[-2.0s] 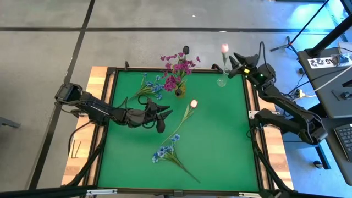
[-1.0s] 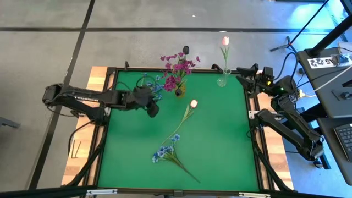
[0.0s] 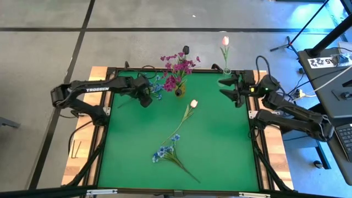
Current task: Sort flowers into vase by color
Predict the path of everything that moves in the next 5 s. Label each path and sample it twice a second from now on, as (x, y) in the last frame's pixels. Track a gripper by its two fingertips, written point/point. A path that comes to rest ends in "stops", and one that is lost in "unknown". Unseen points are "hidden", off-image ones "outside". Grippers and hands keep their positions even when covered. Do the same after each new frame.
blue flower bunch: (147, 89) (148, 89) (149, 88) (149, 86) (146, 78) (144, 69) (144, 64) (157, 70) (172, 75) (185, 80) (188, 80)
robot's left gripper: (142, 93)/(145, 97) (136, 93)/(140, 97) (136, 94)/(140, 98) (137, 94)/(137, 95) (137, 91)/(137, 91) (135, 80)/(136, 80) (144, 80)/(144, 80) (153, 84)/(153, 84) (171, 93)/(171, 93) (185, 95)/(185, 95) (187, 95)/(187, 95)
robot's right gripper: (220, 90)/(219, 82) (216, 100)/(214, 90) (216, 104)/(214, 94) (216, 104)/(213, 94) (215, 104)/(213, 94) (215, 104)/(213, 94) (211, 103)/(210, 93) (200, 103)/(199, 94) (198, 101)/(196, 91) (191, 101)/(189, 91) (187, 105)/(184, 95)

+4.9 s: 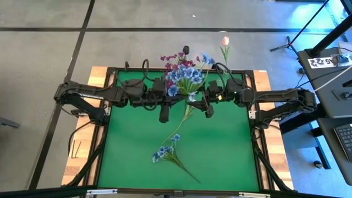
blue flower bunch: (188, 80) (189, 79) (189, 80) (193, 82) (212, 77) (227, 65) (235, 54) (236, 50) (234, 50) (230, 53) (225, 63)
robot's left gripper: (187, 96)/(187, 96) (189, 94)/(189, 94) (189, 95)/(189, 95) (188, 94)/(189, 96) (182, 91)/(183, 96) (174, 88)/(175, 93) (165, 85)/(167, 89) (158, 89)/(160, 93) (159, 94)/(160, 99) stops
robot's right gripper: (187, 103)/(185, 93) (187, 108)/(184, 98) (186, 105)/(184, 99) (186, 101)/(186, 101) (205, 88)/(205, 87) (221, 75)/(222, 75) (230, 65)/(230, 65) (231, 63)/(231, 63) (229, 63)/(229, 62) (227, 65)/(228, 64) (224, 72)/(230, 69)

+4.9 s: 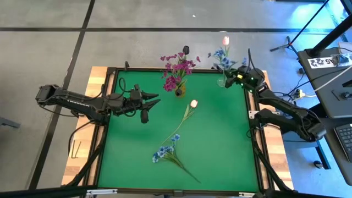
robot's left gripper: (159, 96)/(160, 100) (159, 97)/(160, 101) (159, 107)/(160, 111) (162, 114)/(163, 118) (164, 117)/(164, 121) (174, 118)/(175, 121) (176, 118)/(177, 121) (176, 119)/(178, 122) (178, 120)/(179, 123) (181, 122)/(183, 127) (180, 117)/(183, 123)
robot's right gripper: (225, 71)/(229, 69) (228, 75)/(233, 72) (234, 82)/(236, 77) (242, 89)/(241, 82) (245, 92)/(244, 84) (242, 90)/(241, 82) (239, 87)/(239, 80) (234, 80)/(236, 74) (218, 87)/(220, 81) (213, 90)/(215, 83) (212, 92)/(214, 84)

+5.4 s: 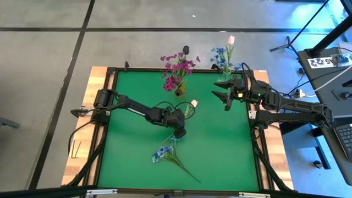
pink tulip: (184, 118) (184, 118) (187, 116) (193, 109) (198, 101) (201, 97) stops
robot's left gripper: (179, 120)/(182, 125) (179, 120)/(180, 122) (183, 118)/(183, 118) (183, 116)/(183, 116) (190, 104)/(190, 104) (194, 104)/(194, 104) (197, 104)/(197, 104) (196, 101)/(196, 101) (195, 104)/(195, 104) stops
robot's right gripper: (212, 91)/(214, 84) (212, 91)/(215, 84) (213, 92)/(215, 84) (224, 96)/(224, 87) (209, 105)/(207, 95) (200, 103)/(199, 94) (200, 101)/(199, 95) (197, 107)/(196, 99) (199, 105)/(197, 97) (196, 104)/(194, 98) (197, 102)/(197, 101)

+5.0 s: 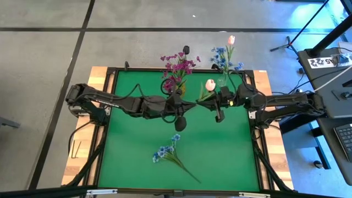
pink tulip: (201, 98) (223, 86) (235, 77) (246, 69) (254, 60) (243, 54) (234, 52) (227, 60) (223, 64) stops
robot's left gripper: (195, 105)/(195, 105) (187, 104)/(187, 106) (176, 94)/(180, 102) (170, 97)/(173, 105) (167, 94)/(170, 103) (167, 95)/(170, 104) (168, 98)/(170, 107) (168, 98)/(170, 106) (168, 98)/(170, 106) (173, 118)/(174, 126) (175, 133)/(174, 140)
robot's right gripper: (197, 102)/(197, 101) (216, 89)/(216, 88) (231, 76)/(232, 75) (252, 58)/(252, 57) (249, 58)/(250, 58) (242, 51)/(242, 50) (231, 52)/(232, 52) (231, 57)/(236, 54) (237, 61)/(246, 54) (242, 84)/(242, 74) (227, 93)/(226, 82)

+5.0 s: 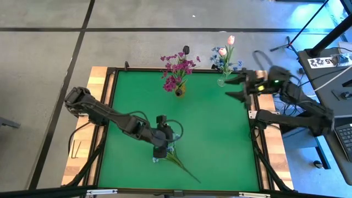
blue flower bunch: (172, 156) (172, 156) (172, 156) (173, 156) (174, 155) (175, 148) (178, 136) (182, 128) (184, 123) (186, 121) (189, 120)
robot's left gripper: (174, 133)/(174, 141) (169, 145)/(168, 152) (169, 150)/(168, 157) (168, 151)/(166, 158) (167, 144)/(166, 150) (170, 143)/(170, 143) (177, 134)/(177, 134) (179, 126)/(179, 126) (183, 121)/(183, 121) stops
robot's right gripper: (225, 94)/(224, 84) (205, 125)/(204, 114) (198, 143)/(196, 132) (197, 143)/(196, 132) (197, 142)/(196, 132) (196, 141)/(195, 131) (189, 145)/(189, 134) (186, 142)/(187, 132) (183, 136)/(185, 126) (185, 135)/(185, 129) (190, 130)/(190, 128)

